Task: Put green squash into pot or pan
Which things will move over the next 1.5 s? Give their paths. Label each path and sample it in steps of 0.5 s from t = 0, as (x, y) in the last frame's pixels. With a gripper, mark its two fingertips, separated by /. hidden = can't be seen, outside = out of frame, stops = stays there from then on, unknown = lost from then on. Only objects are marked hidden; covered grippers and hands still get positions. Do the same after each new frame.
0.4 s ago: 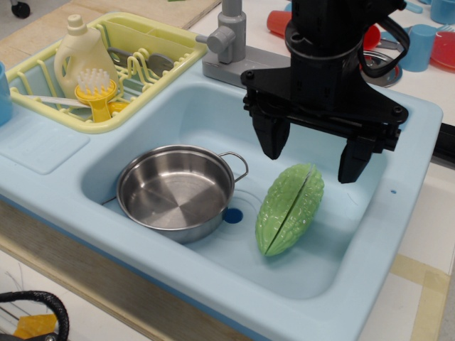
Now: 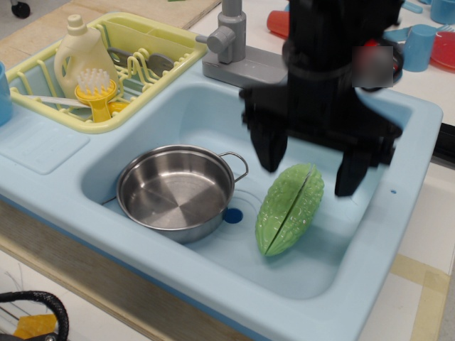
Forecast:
green squash: (289, 209) (295, 203) (268, 175) (241, 148)
black robot gripper: (271, 171)/(343, 195) (260, 204)/(324, 225) (235, 179)/(297, 198) (211, 154)/(270, 172)

